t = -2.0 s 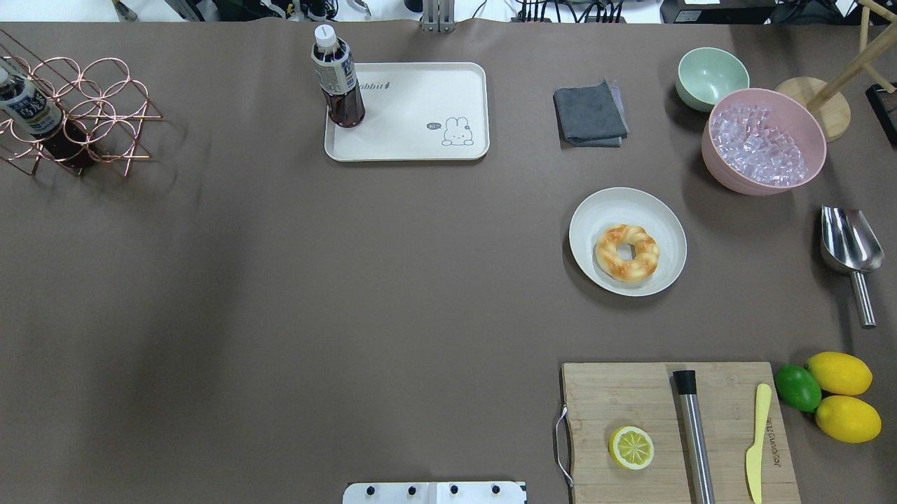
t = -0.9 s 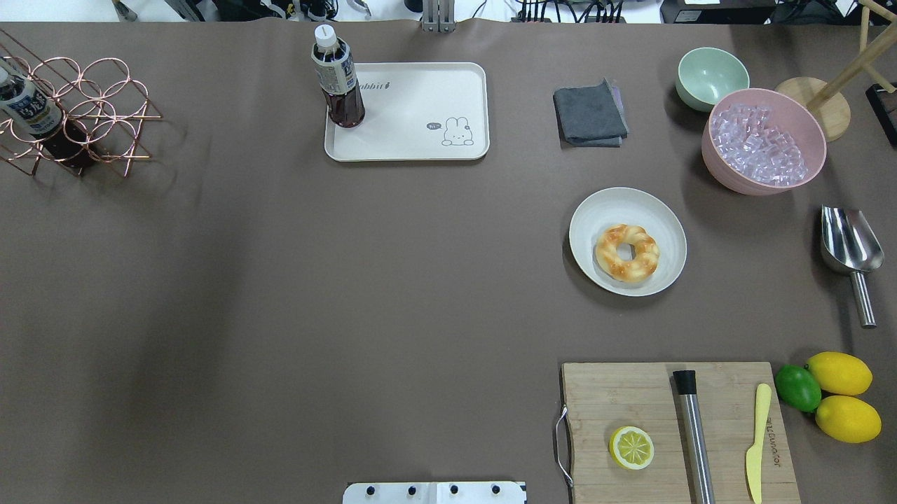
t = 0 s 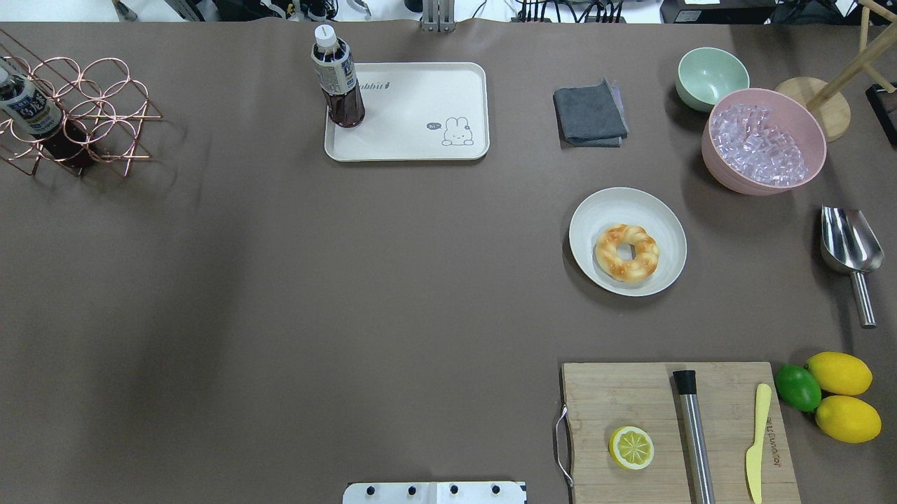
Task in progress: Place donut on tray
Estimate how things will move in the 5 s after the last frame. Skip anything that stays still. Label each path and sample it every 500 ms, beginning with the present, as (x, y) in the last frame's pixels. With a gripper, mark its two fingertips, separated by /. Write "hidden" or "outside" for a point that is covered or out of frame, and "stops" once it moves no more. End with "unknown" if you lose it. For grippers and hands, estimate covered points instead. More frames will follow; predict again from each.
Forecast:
black robot gripper: outside outside (872, 210)/(879, 217) (817, 208)/(824, 215) (747, 208)/(752, 216) (673, 216)/(678, 229) (665, 220)/(671, 231) (657, 226)/(663, 237) (666, 237)/(670, 245) (675, 239)/(679, 244) (683, 229)/(686, 235)

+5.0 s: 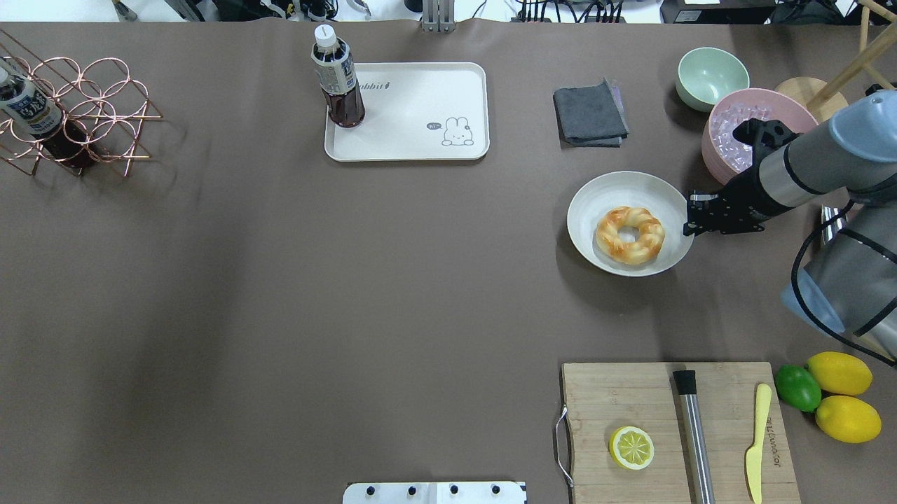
white round plate: (631, 223) (580, 163) (529, 103) (478, 88) (443, 91) (430, 93) (427, 97) (423, 102) stops
golden donut: (629, 235) (579, 174) (529, 112) (478, 100) (442, 102) (429, 106) (427, 110) (423, 113) stops
black robot gripper: (684, 228)/(687, 234) (632, 165)/(635, 171) (581, 102)/(584, 108) (528, 91)/(531, 98) (490, 94)/(493, 101) (475, 99)/(478, 105) (471, 99)/(474, 106) (463, 93)/(469, 105) (464, 84)/(470, 98) (556, 100)/(560, 112) (677, 140)/(680, 151)

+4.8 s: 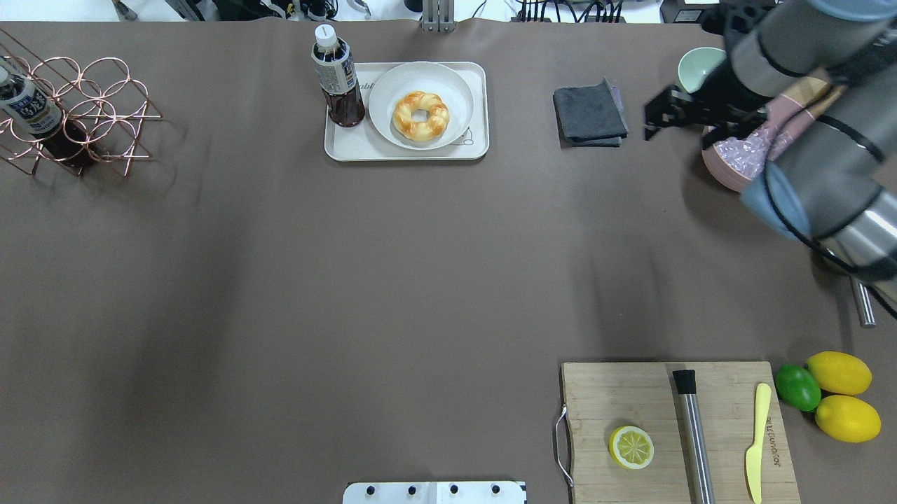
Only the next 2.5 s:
black robot gripper: (646, 127)/(649, 139) (715, 156)/(719, 166) outside outside outside outside

